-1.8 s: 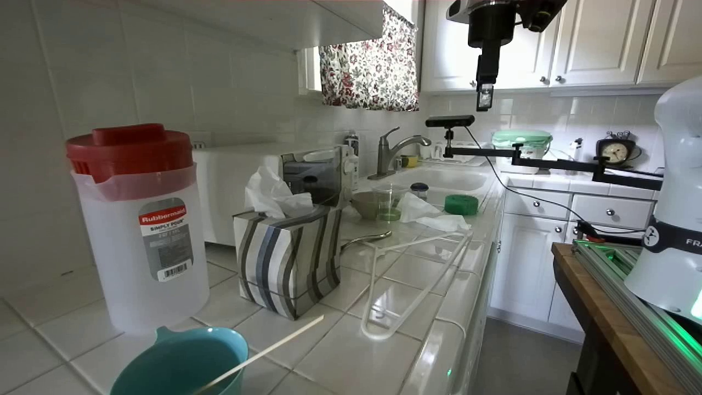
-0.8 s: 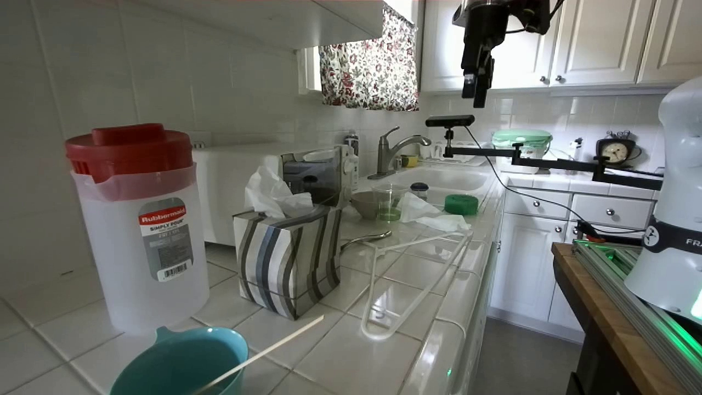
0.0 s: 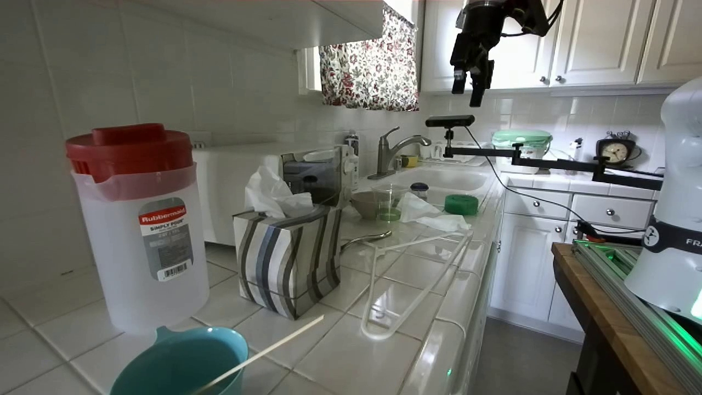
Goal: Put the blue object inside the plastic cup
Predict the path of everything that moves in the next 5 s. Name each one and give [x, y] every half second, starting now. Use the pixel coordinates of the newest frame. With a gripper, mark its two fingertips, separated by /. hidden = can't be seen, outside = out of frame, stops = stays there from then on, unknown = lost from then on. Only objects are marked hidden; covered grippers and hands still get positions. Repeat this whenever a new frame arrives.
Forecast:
gripper: [474, 107]/[458, 94] [482, 114]/[466, 102] [479, 121]/[464, 109] [477, 123]/[462, 113] [468, 132]/[452, 128] [466, 145]/[449, 142] [467, 149]/[452, 147] [463, 149]/[450, 148] [452, 154]/[442, 154] [443, 156]/[434, 157] [441, 159]/[432, 160]

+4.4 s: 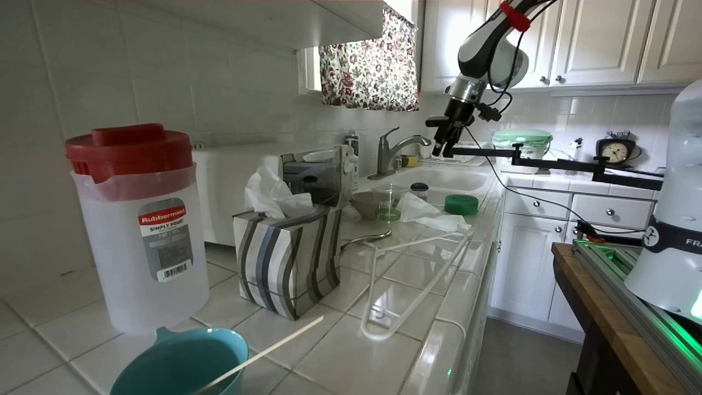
blue scrub brush: [419, 194] [419, 194] [419, 194] [419, 194] [419, 194] [419, 194] [419, 194] [419, 194] [418, 193] [417, 192] [414, 178]
gripper: [445, 155]/[435, 156] [441, 159]/[432, 160] [442, 162]/[432, 164] [435, 165]/[426, 167] [428, 172]/[417, 174] [427, 181]/[415, 182] [425, 183]/[414, 184] [426, 184]/[415, 186] [425, 187]/[417, 188] [424, 187]/[417, 188] [420, 166]/[414, 167]

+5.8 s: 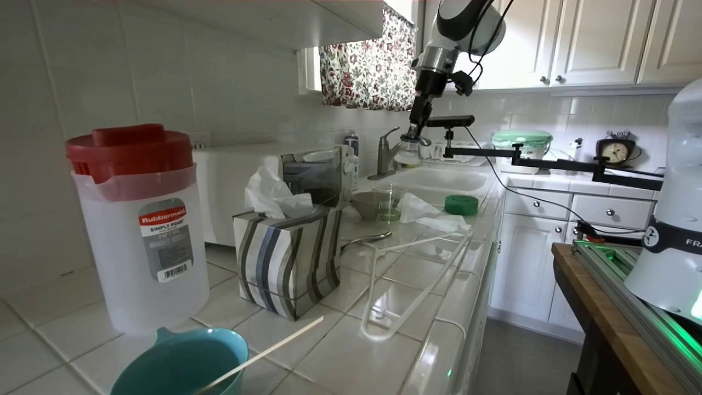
blue scrub brush: [409, 150] [398, 153] [386, 155] [375, 158] [376, 167] [378, 170] [382, 173] [385, 176] [383, 179] [383, 183] [385, 188]
gripper: [414, 139]/[410, 139] [398, 133]/[395, 133] [386, 136]/[384, 134] [380, 148]/[379, 146] [379, 158]/[378, 155] [381, 158]/[380, 156] [385, 160]/[384, 159] [388, 163]/[388, 161] [386, 165]/[386, 163] [385, 170]/[385, 169] [387, 173]/[387, 173]

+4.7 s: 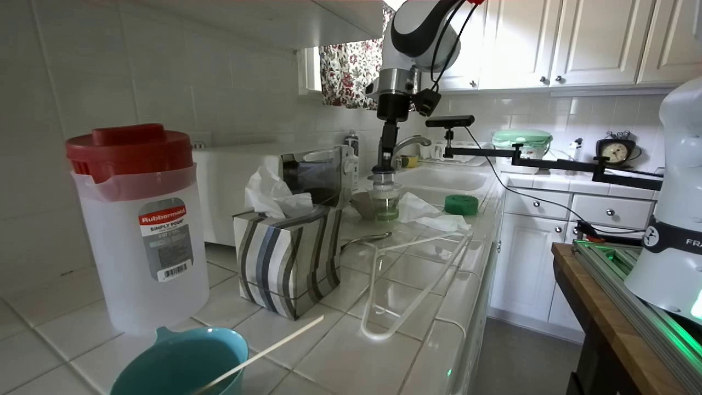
blue scrub brush: [383, 184] [386, 189] [387, 192] [387, 194] [388, 197] [391, 198] [392, 199] stops
gripper: [386, 170]/[385, 170] [388, 174]/[388, 174] [389, 177]/[389, 177] [388, 180]/[388, 180] [389, 183]/[389, 183] [391, 185]/[391, 186] [393, 186]/[394, 188] [393, 187]/[394, 188] [393, 186]/[395, 188] [393, 183]/[395, 185] [393, 176]/[395, 177]

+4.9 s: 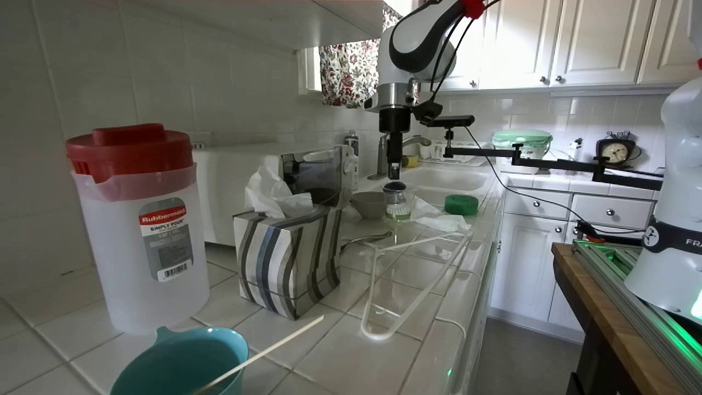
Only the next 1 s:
gripper: [392, 178]/[394, 180] [405, 155]/[405, 153] [416, 150]/[413, 148]

